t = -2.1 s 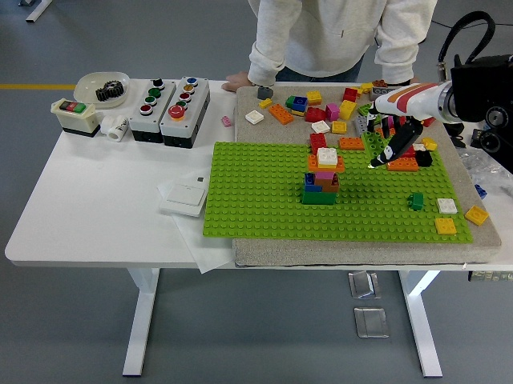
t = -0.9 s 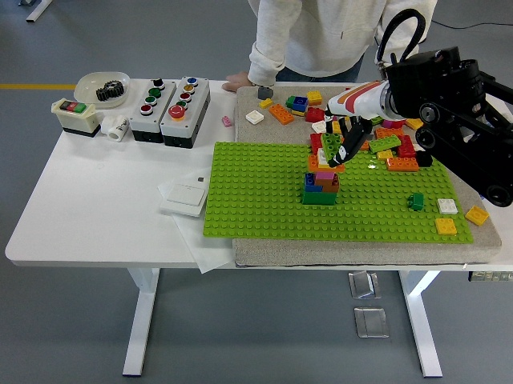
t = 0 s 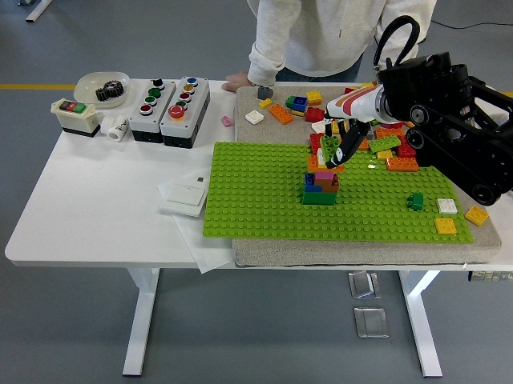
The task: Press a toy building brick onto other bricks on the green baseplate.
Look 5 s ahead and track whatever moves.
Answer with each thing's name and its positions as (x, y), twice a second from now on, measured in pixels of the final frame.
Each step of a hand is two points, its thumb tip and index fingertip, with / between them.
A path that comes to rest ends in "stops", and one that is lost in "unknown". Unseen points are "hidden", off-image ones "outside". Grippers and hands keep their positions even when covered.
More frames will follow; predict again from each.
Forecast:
five-fingered robot hand: (327, 166)/(328, 136) (327, 167)/(328, 137) (326, 167)/(328, 137) (326, 169)/(326, 137) (325, 170)/(325, 137) (325, 171)/(324, 137) (326, 171)/(325, 138) (327, 173)/(326, 138) (329, 175)/(327, 138) stops

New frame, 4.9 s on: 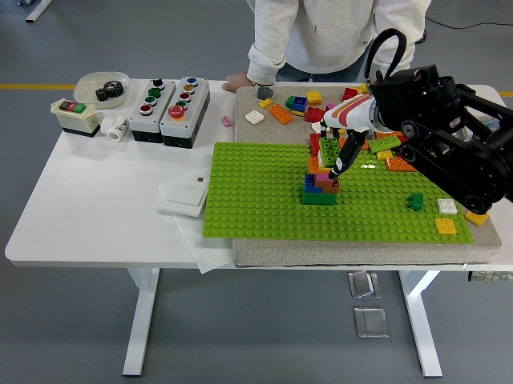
five-fingered robot hand: (330, 177)/(323, 136) (332, 176)/(324, 132) (339, 170)/(331, 122) (352, 166)/(341, 115) (368, 162)/(354, 106) (345, 121)/(350, 105) (328, 146)/(331, 130) (319, 165)/(323, 150) (320, 172)/(324, 158) (320, 175)/(324, 161) (320, 178)/(324, 162)
human hand on the left: (238, 90)/(222, 86) (238, 90)/(222, 86) (238, 90)/(223, 86) (238, 90)/(223, 86) (239, 90)/(224, 86) (218, 82)/(200, 82) (200, 82)/(179, 80) stops
human hand on the right: (398, 86)/(418, 83) (398, 86)/(418, 83) (398, 86)/(418, 83) (391, 86)/(413, 83) (373, 84)/(400, 82) (311, 86)/(334, 84) stops

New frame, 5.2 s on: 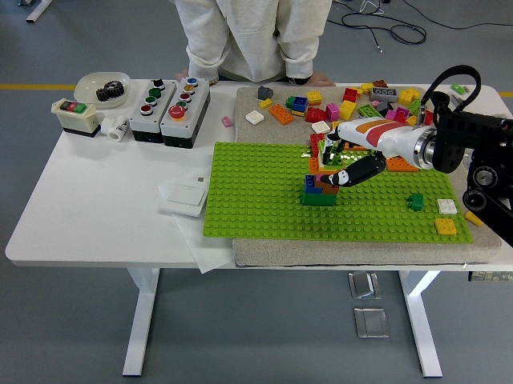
five-fingered robot hand: (321, 178)/(325, 163) (319, 179)/(323, 164) (320, 178)/(324, 164) (323, 167)/(327, 152) (347, 105)/(353, 84) (415, 31)/(406, 18) (494, 13)/(450, 8) (508, 22)/(448, 2) (503, 8)/(442, 0) (503, 8)/(443, 0) (509, 6)/(449, 0)
human hand on the left: (200, 82)/(179, 80) (200, 82)/(179, 80) (200, 82)/(179, 80) (186, 74)/(171, 78) outside outside outside outside outside outside outside
human hand on the right: (311, 86)/(334, 84) (311, 86)/(334, 84) (311, 86)/(334, 84) (311, 85)/(334, 84) (209, 76)/(224, 78) (107, 67)/(115, 74) outside outside outside outside outside

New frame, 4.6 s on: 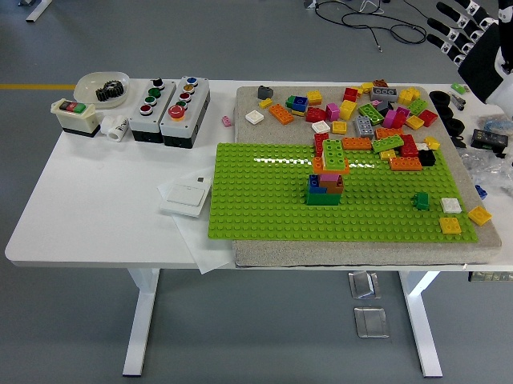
five-fingered robot hand: (504, 9)/(444, 0) (510, 6)/(450, 0) (511, 8)/(453, 0) (511, 11)/(457, 0) (511, 12)/(459, 0) (511, 13)/(460, 0) (511, 12)/(458, 0) (481, 16)/(449, 6) (424, 59)/(433, 35) (382, 129)/(393, 79) (346, 166)/(346, 107)

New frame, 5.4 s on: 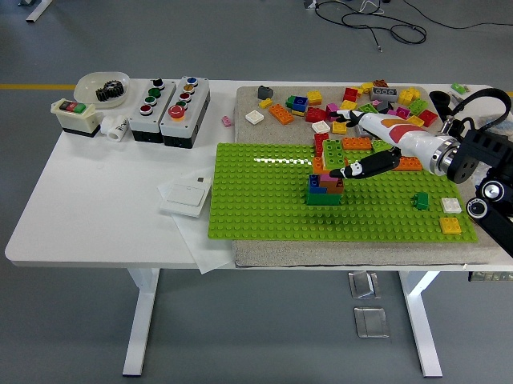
five-fingered robot hand: (330, 174)/(329, 114) (315, 178)/(313, 126) (319, 178)/(317, 132) (326, 177)/(321, 135) (324, 173)/(320, 140) (324, 171)/(320, 140) (326, 167)/(322, 136) (326, 166)/(323, 136) (327, 168)/(324, 138) (329, 177)/(321, 130) (327, 175)/(320, 122)

